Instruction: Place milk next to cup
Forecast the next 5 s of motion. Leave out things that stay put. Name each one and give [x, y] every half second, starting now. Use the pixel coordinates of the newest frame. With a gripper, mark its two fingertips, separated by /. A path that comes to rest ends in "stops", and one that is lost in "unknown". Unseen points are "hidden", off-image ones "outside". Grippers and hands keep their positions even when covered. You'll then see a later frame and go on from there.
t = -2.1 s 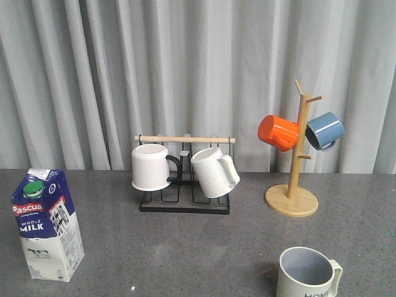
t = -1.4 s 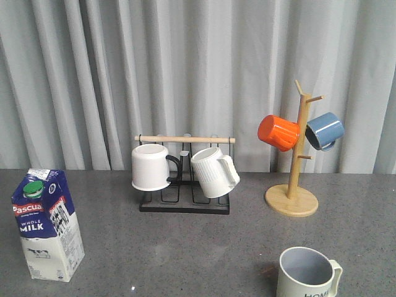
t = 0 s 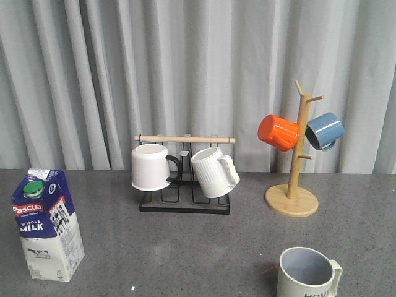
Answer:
white HOME mug: [308, 279] [308, 279] [308, 279] [308, 279] [307, 279] [302, 271] [296, 264] [255, 222] [218, 252] [210, 268] [210, 269]
robot's right gripper: outside outside outside [353, 296]/[382, 291] [349, 287]/[377, 283] [337, 291]/[363, 288] [316, 274]/[319, 274] [263, 216]/[264, 216] [235, 253]/[238, 252] [229, 272]/[244, 268] [243, 272]/[258, 266]

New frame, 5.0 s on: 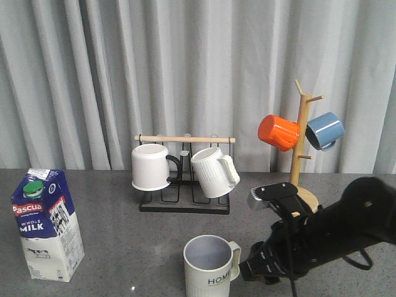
blue and white milk carton: [48, 225] [48, 225] [48, 225] [48, 225] [48, 225] [48, 225] [49, 225] [51, 223] [88, 168] [135, 129] [150, 172]
robot's left gripper: outside outside outside outside outside/[28, 145] [13, 175]/[48, 175] [24, 199]/[57, 199] [32, 201]/[51, 201] [62, 144]/[80, 141] [111, 107]/[127, 103] [134, 144]/[151, 144]
robot's right gripper: [243, 272]/[258, 266] outside outside outside outside stops

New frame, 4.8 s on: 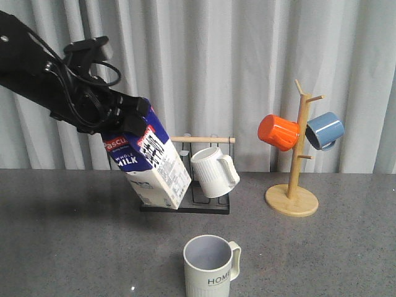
blue and white milk carton: [147, 157] [152, 187] [153, 204] [155, 220] [168, 224] [169, 225] [168, 225] [169, 224] [166, 225] stops
robot's left gripper: [125, 131]/[141, 131] [137, 163]/[153, 164] [141, 197]/[157, 198] [142, 196]/[158, 197] [134, 181]/[160, 181] [131, 167]/[158, 166] [103, 111]/[105, 111] [22, 161]/[22, 161] outside outside outside

